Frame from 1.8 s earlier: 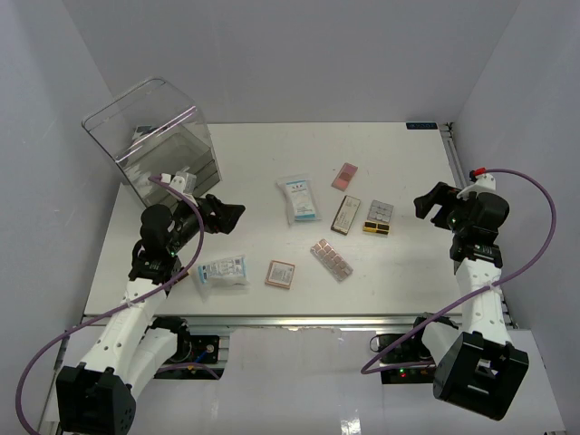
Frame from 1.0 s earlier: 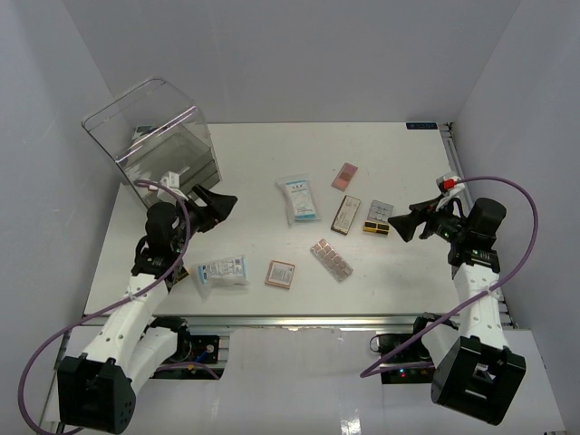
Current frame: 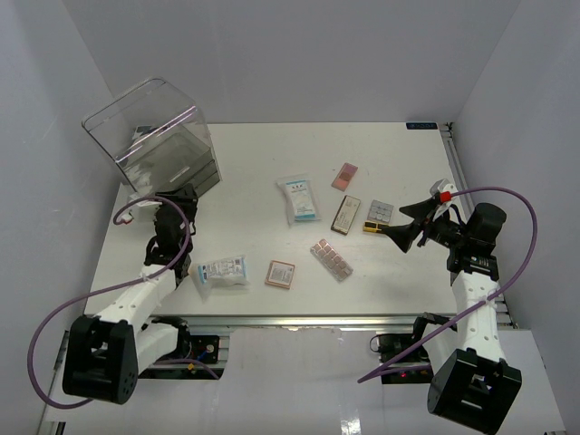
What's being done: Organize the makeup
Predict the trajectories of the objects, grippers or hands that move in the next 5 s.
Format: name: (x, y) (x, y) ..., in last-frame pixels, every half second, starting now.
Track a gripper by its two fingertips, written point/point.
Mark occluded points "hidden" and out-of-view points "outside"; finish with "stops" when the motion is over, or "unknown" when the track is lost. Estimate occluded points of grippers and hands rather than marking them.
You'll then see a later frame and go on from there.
robot's left gripper: (186, 194)/(189, 184) (187, 190)/(189, 179) (176, 185)/(177, 176) (173, 182)/(173, 176) (173, 182)/(172, 174) (174, 175)/(174, 174) (178, 173)/(178, 172) (179, 172)/(179, 171) (180, 173)/(180, 172) (182, 173)/(182, 173) (183, 190)/(186, 177)
robot's right gripper: (383, 227)/(399, 208) (382, 227)/(399, 208) (383, 227)/(399, 208) (383, 226)/(400, 208) (383, 226)/(399, 208) (382, 227)/(399, 209) (381, 227)/(398, 209) (380, 228)/(396, 210) (371, 232)/(385, 212) (320, 221)/(324, 195) (267, 211)/(275, 192)

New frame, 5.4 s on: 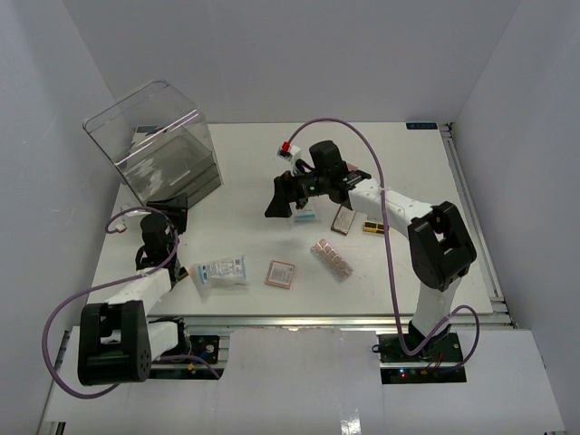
clear acrylic makeup organizer: (158, 149) (158, 149) (158, 149) (157, 148) (158, 151) (160, 154) (161, 157) (162, 160) (164, 162) (166, 164) (167, 166)
robot's left gripper: (183, 206)/(184, 193) (178, 192)/(178, 181) (175, 185)/(175, 179) (174, 179)/(174, 177) (177, 182)/(177, 180) (177, 186)/(177, 185) (180, 190)/(180, 189) (184, 193)/(184, 192) (187, 199)/(186, 192) (201, 210)/(203, 204) (202, 221)/(203, 220)
robot's right gripper: (265, 215)/(277, 203) (273, 217)/(283, 204) (281, 228)/(283, 213) (285, 227)/(286, 212) (286, 225)/(286, 211) (256, 192)/(258, 179) (226, 181)/(232, 176) (216, 171)/(220, 164) (215, 176)/(216, 170) (219, 172)/(218, 165) (222, 169)/(220, 162)

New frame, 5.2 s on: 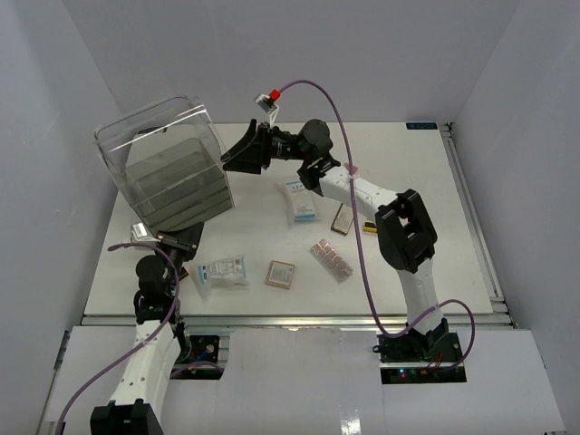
cotton pad packet with barcode label: (220, 274) (220, 274) (220, 274) (220, 274) (220, 274) (220, 274) (218, 272) (211, 231) (196, 189) (182, 161) (189, 177)
robot's left gripper: (201, 223)/(201, 222) (186, 203)/(187, 201) (165, 178)/(167, 175) (162, 171)/(165, 168) (165, 173)/(168, 169) (165, 174)/(168, 169) (162, 171)/(166, 167) (159, 167)/(164, 163) stops
robot's right gripper: (223, 166)/(220, 159) (227, 170)/(224, 162) (230, 177)/(227, 169) (241, 229)/(241, 204) (243, 283)/(234, 255) (232, 282)/(227, 258) (228, 268)/(228, 266) (226, 230)/(226, 228) (206, 187)/(206, 186) (192, 167)/(192, 166) (191, 171)/(192, 162)

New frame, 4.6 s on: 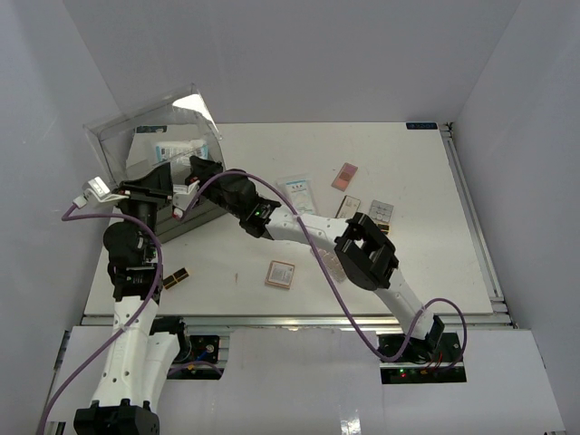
cotton pad packet with barcode label: (179, 156) (191, 182) stops
white cotton pad packet with teal stripes: (298, 199) (298, 199) (298, 199) (298, 199) (298, 199) (298, 199) (300, 196) (270, 195) (224, 199) (196, 179) (182, 156)
robot's right gripper: (190, 160)/(190, 159) (192, 179)/(193, 158) (203, 204)/(201, 171) (289, 245)/(286, 215) (294, 193)/(313, 182) (294, 198)/(314, 194) (301, 196)/(303, 196) (264, 204)/(263, 201) (214, 218)/(213, 217) (191, 169)/(190, 167) (178, 154)/(177, 153)

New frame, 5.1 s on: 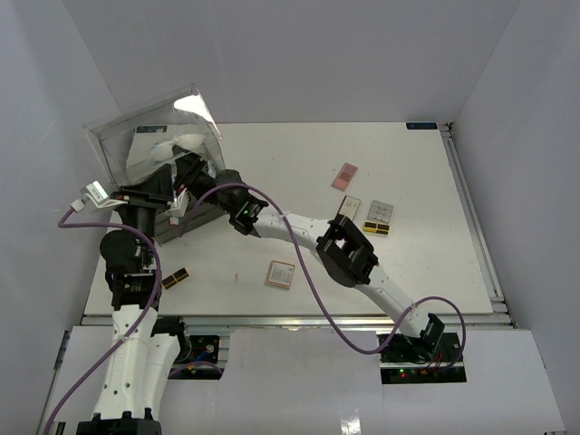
white cotton pad packet with teal stripes: (178, 151) (167, 169) stops
robot's left gripper: (163, 166)/(168, 163) (163, 166)/(168, 163) (164, 167)/(169, 164) (182, 198)/(185, 193) (201, 233)/(204, 221) (200, 241)/(206, 222) (192, 227)/(194, 213) (190, 214)/(191, 208) (190, 212)/(190, 211) (192, 216)/(192, 216) (193, 219)/(193, 211)
robot's right gripper: (175, 151)/(173, 148) (184, 174)/(177, 161) (205, 212)/(196, 196) (264, 246)/(249, 224) (305, 206)/(305, 172) (310, 225)/(315, 198) (320, 232)/(322, 209) (323, 232)/(324, 208) (325, 230)/(327, 206) stops

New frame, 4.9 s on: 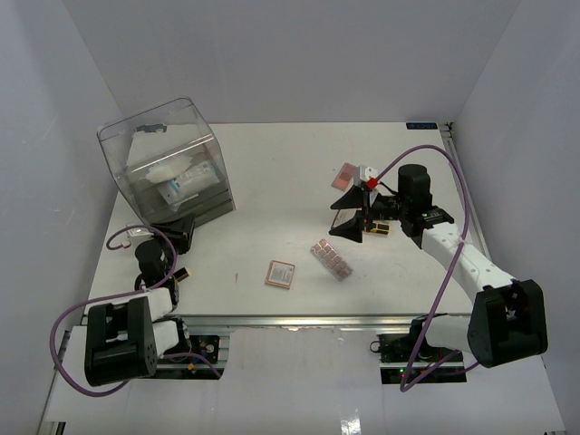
robot's left gripper: (192, 221)/(193, 214) (191, 213)/(192, 205) (192, 208)/(192, 206) (197, 220)/(197, 218) (198, 228)/(198, 227) (203, 231)/(203, 229) (204, 232)/(204, 230) (210, 244)/(211, 231) (216, 253)/(222, 241) (214, 237)/(225, 231) (208, 233)/(225, 234)
robot's right gripper: (328, 231)/(330, 207) (329, 230)/(331, 206) (330, 230)/(332, 206) (330, 230)/(332, 206) (331, 230)/(333, 206) (332, 229)/(334, 205) (332, 230)/(334, 206) (335, 227)/(339, 203) (344, 237)/(349, 209) (368, 238)/(371, 211) (371, 238)/(373, 215)

